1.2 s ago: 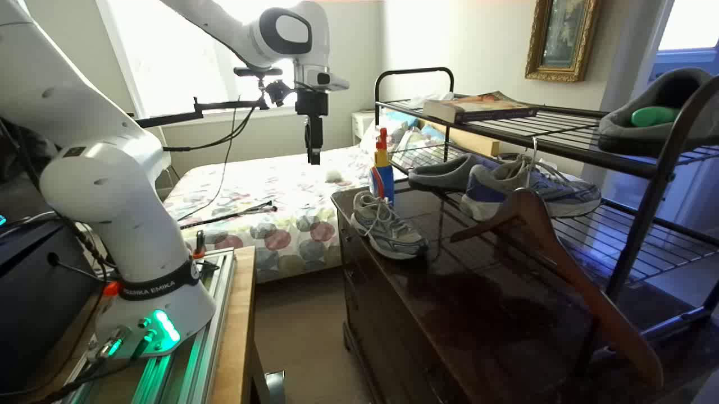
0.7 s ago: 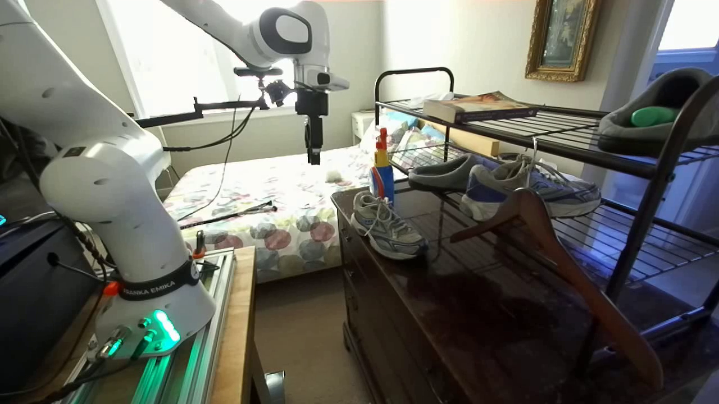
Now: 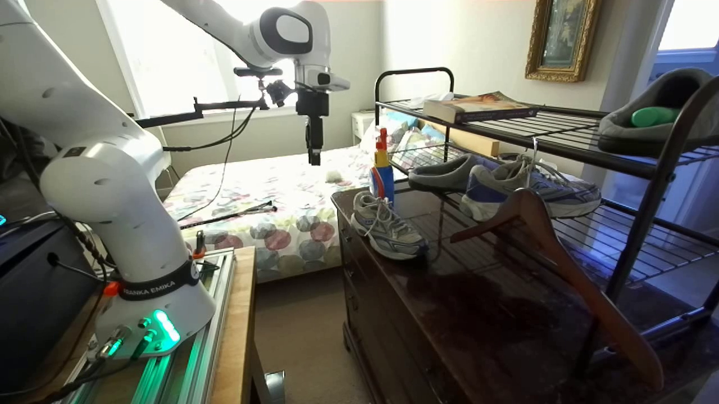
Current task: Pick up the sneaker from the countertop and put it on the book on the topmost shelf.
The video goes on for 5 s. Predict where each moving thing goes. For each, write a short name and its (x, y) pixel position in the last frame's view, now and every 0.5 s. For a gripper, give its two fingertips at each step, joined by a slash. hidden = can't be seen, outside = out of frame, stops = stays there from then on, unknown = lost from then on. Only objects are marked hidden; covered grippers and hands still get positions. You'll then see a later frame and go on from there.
grey and blue sneaker: (388, 228) (388, 228) (388, 228) (388, 228) (388, 228) (388, 228) (395, 231) (391, 228) (368, 208) (340, 179) (329, 124)
gripper: (317, 166)/(314, 164) (330, 179)/(338, 172) (332, 174)/(343, 167) (349, 186)/(367, 173) (347, 200)/(369, 187) (339, 210)/(364, 198) (355, 232)/(376, 222) (369, 230)/(375, 226) (327, 214)/(330, 213) (303, 194)/(306, 192) (295, 139)/(297, 138)

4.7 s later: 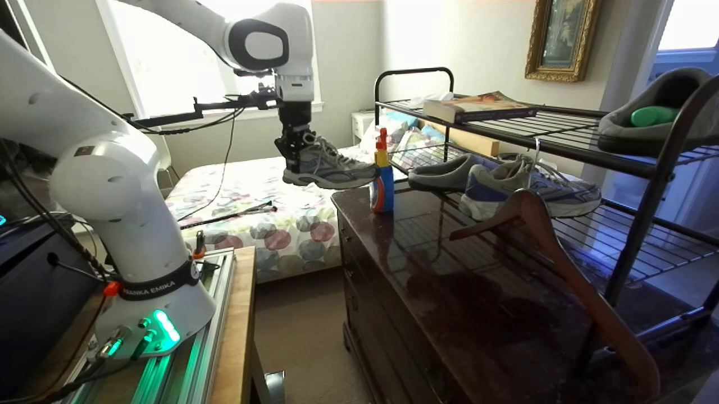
grey and blue sneaker: (327, 166) (331, 92) (335, 86) (352, 28) (383, 9) (416, 15) (445, 26) (474, 36) (490, 47) (487, 66) (487, 79)
gripper: (298, 174)/(301, 172) (296, 104)/(299, 102) (301, 99)/(303, 98) (332, 24)/(333, 24) (365, 7)/(365, 8) (408, 2)/(407, 4) (445, 25)/(443, 26) (461, 40)/(458, 41) (477, 51)/(474, 52) (472, 73)/(469, 73) (475, 81)/(470, 81)

